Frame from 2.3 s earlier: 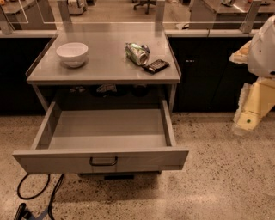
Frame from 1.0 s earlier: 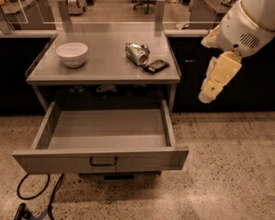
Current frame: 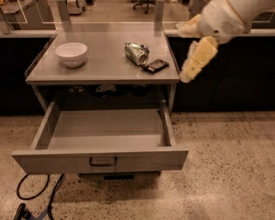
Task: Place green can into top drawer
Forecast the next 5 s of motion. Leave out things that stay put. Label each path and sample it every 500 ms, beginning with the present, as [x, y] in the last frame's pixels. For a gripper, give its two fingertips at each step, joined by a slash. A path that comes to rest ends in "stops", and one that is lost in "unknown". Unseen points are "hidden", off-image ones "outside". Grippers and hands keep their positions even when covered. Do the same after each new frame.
green can: [137, 54] [137, 54] [137, 54] [137, 54] [137, 54] [137, 54] [137, 54] [136, 54] [134, 55] [133, 55] [131, 55]
yellow-fingered robot gripper: [184, 79]/[177, 29] [155, 71]/[152, 37] [143, 67]/[143, 33] [138, 61]/[142, 34] [138, 56]/[144, 33] [140, 52]/[147, 33] [136, 55]/[145, 37] [130, 59]/[142, 41] [125, 61]/[140, 43] [121, 63]/[138, 45] [117, 64]/[137, 47]

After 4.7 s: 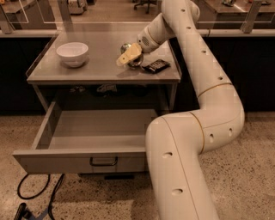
green can: [132, 55] [131, 55] [131, 55] [130, 55] [130, 55] [130, 55] [130, 55] [123, 54] [123, 54] [128, 47] [143, 28]
yellow-fingered robot gripper: [119, 64]/[137, 46] [115, 64]/[137, 48] [112, 64]/[137, 49] [110, 65]/[137, 52] [111, 68]/[139, 57] [113, 72]/[140, 61] [113, 73]/[140, 63] [118, 68]/[129, 60] [120, 68]/[128, 59] [126, 61]/[133, 52] [142, 44]/[149, 33]

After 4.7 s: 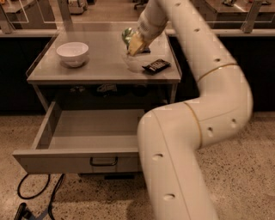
green can: [133, 40] [148, 22] hidden hidden hidden hidden hidden hidden hidden hidden hidden
yellow-fingered robot gripper: [131, 55]/[138, 45] [148, 39]/[155, 28] [142, 28]/[149, 17] [126, 19]/[133, 8] [109, 9]/[116, 0] outside outside outside outside outside outside

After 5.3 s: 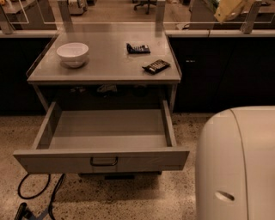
green can: [223, 1] [229, 2] [220, 19] [188, 38] [179, 38] [167, 42] [141, 59] [139, 63] [137, 67] [135, 78] [133, 82]
yellow-fingered robot gripper: [219, 21]/[224, 4] [226, 24]/[230, 6] [218, 39]/[223, 22] [193, 55]/[195, 38] [185, 55]/[186, 36] [175, 58]/[176, 40] [153, 72]/[152, 54] [151, 75]/[149, 57] [149, 80]/[147, 61] [148, 91]/[146, 72] [145, 94]/[144, 74]

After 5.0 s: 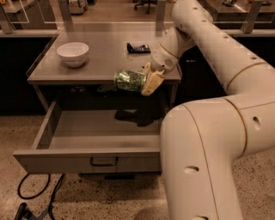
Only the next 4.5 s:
green can: [133, 82] [136, 83] [145, 87] [130, 87] [119, 99] [121, 106] [122, 113] [125, 125] stops
yellow-fingered robot gripper: [145, 94]/[144, 74] [148, 98]/[146, 77] [157, 104]/[155, 82] [143, 102]/[140, 82] [131, 113]/[128, 93] [134, 120]/[130, 101] [135, 127]/[131, 108] [138, 138]/[133, 119] stops

